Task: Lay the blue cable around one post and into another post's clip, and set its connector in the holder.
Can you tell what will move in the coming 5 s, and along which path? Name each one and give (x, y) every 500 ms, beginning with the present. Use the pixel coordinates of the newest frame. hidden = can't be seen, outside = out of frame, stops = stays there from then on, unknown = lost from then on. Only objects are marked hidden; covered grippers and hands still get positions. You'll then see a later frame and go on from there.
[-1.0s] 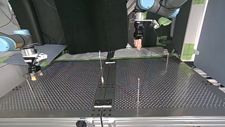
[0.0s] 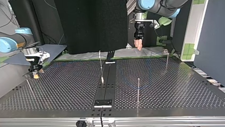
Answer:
robot's left gripper: (138, 44) (138, 44) (139, 44) (139, 44) (138, 41) (138, 40) (138, 40) (138, 40) (139, 39) (143, 38) (143, 38)
robot's right gripper: (38, 74) (39, 73) (37, 73) (40, 70) (51, 66) (62, 62) (76, 59) (88, 53) (96, 47) (103, 39) (113, 30)

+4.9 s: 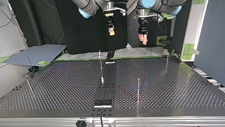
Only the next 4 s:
robot's right gripper: (111, 32) (120, 23) (113, 26) (110, 26) stops

